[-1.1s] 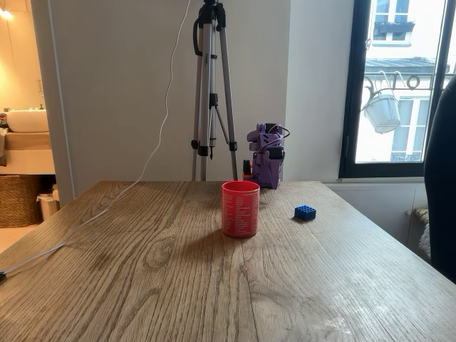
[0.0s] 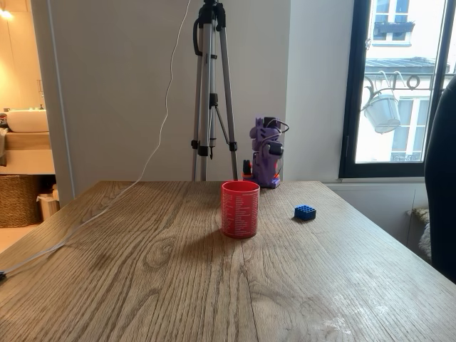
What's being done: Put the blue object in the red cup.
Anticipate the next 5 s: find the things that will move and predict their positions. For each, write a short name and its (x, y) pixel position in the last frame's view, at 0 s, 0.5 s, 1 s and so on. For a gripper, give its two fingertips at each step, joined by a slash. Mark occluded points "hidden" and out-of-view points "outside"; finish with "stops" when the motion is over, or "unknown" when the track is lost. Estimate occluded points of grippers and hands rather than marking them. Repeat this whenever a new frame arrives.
blue toy brick: (305, 212) (305, 212) (305, 212) (305, 212) (305, 212) (305, 212) (305, 212) (305, 212) (305, 212) (305, 209) (305, 200)
purple robot gripper: (264, 186)/(266, 187) (281, 188)/(284, 188) (299, 190)/(302, 189) (316, 192)/(320, 190) (310, 199)/(315, 198) (304, 200)/(319, 200) (298, 199)/(326, 201) (292, 199)/(331, 204) (289, 206)/(325, 214) (288, 208)/(320, 216) (291, 201)/(313, 206)

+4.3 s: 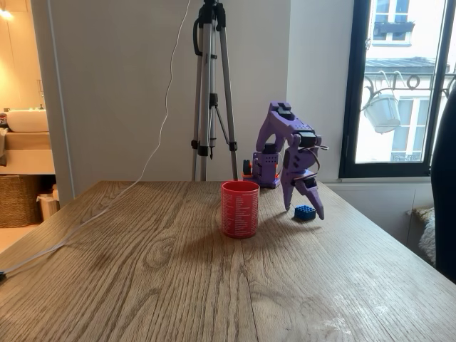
blue toy brick: (305, 212) (305, 204) (304, 195) (297, 186) (279, 176) (260, 166) hidden hidden hidden hidden hidden
purple robot gripper: (287, 210)/(322, 219) (290, 204)/(316, 210) (293, 198)/(309, 201) (288, 190)/(297, 191) (272, 180)/(276, 181) (256, 169)/(255, 170) (249, 167)/(246, 168) (247, 170)/(245, 171) (276, 148)/(276, 147) (313, 120)/(315, 117) (294, 156)/(297, 153)

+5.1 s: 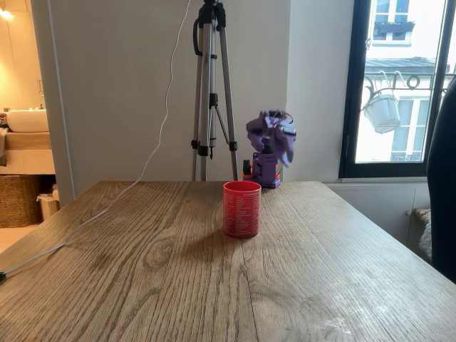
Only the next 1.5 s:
purple robot gripper: (287, 167)/(290, 164) (276, 178)/(278, 177) (264, 190)/(266, 190) (264, 190)/(266, 190)

